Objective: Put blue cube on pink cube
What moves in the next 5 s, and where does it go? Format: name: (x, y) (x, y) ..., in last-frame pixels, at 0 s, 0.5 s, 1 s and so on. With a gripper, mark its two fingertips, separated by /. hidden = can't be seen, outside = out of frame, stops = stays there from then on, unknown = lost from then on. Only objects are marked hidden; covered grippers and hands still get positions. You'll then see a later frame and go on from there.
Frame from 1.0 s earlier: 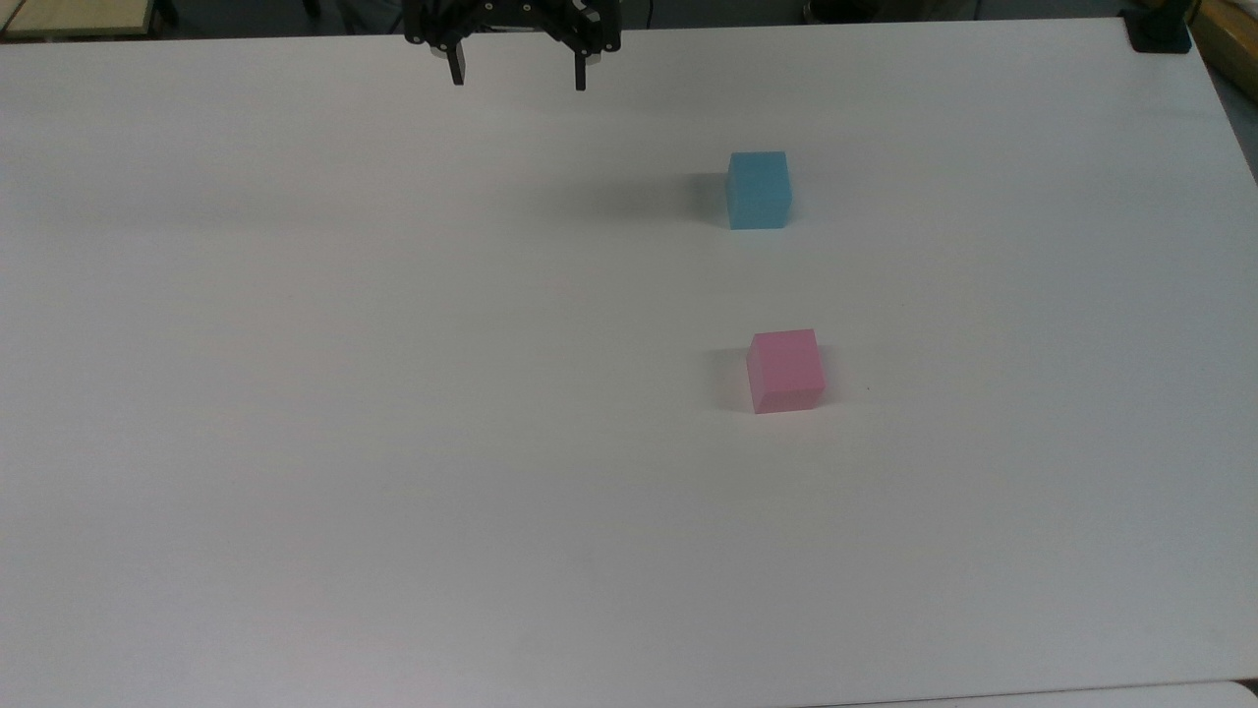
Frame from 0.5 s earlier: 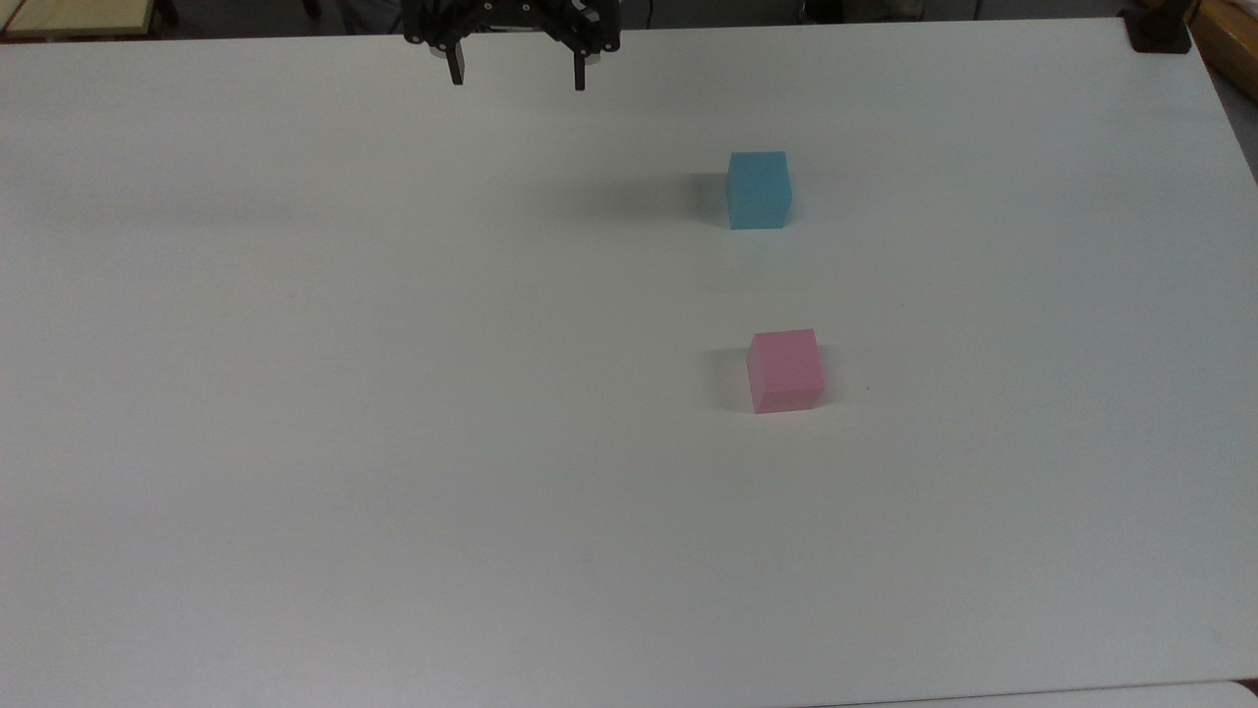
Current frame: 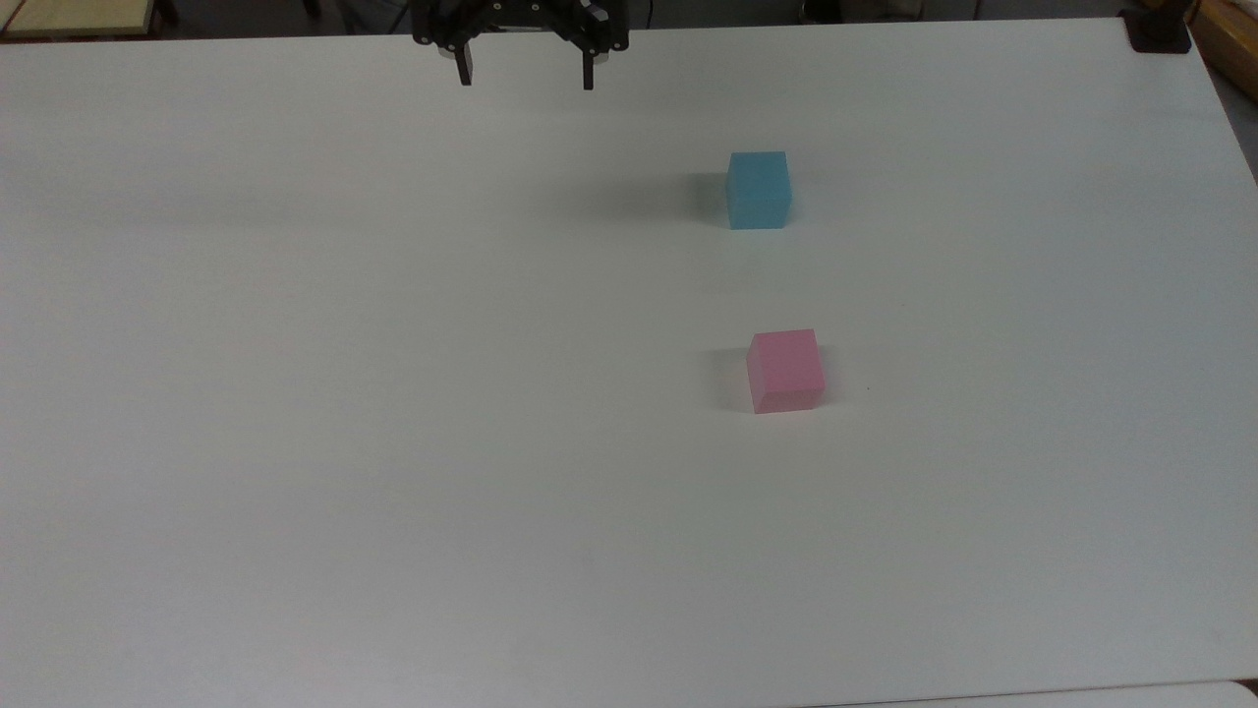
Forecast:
blue cube: (759, 191) (759, 191) (759, 191) (759, 191) (759, 191) (759, 191) (759, 191) (759, 191) (764, 191) (763, 191) (778, 111)
gripper: (471, 86)/(586, 91) (599, 81)/(712, 78) (749, 49)/(857, 44) (762, 30)/(862, 21) (757, 101)/(845, 100) (749, 138)/(830, 138) (723, 165)/(801, 165) (727, 178)/(805, 179) (735, 192)/(789, 194) (734, 192)/(784, 194) (745, 112)/(802, 115)

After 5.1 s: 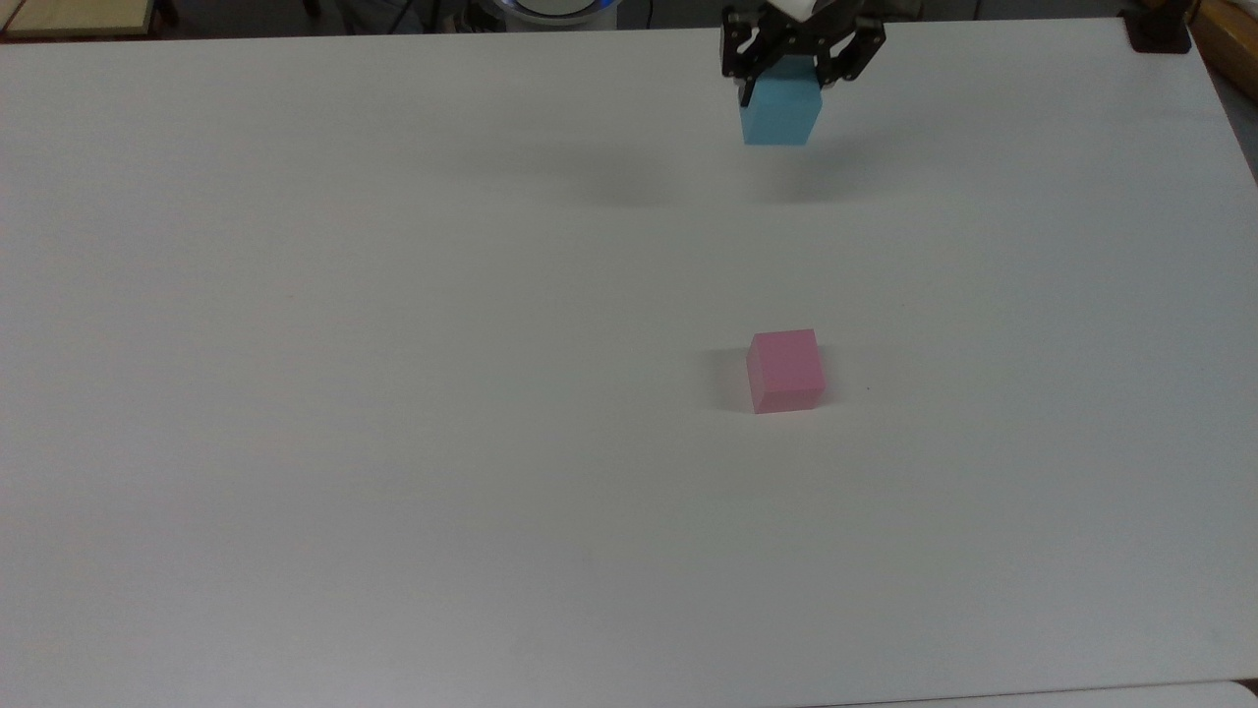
blue cube: (780, 100) (803, 55) (810, 127) (825, 226) (823, 296) (810, 331) (802, 342) (807, 346) (794, 352) stops
gripper: (750, 102)/(807, 105) (768, 65)/(832, 67) (772, 131)/(843, 133) (788, 240)/(854, 242) (791, 311)/(853, 311) (769, 345)/(829, 343) (766, 352)/(824, 349) (772, 358)/(830, 354) (756, 358)/(845, 350) (757, 353)/(848, 345) (686, 232)/(793, 231)

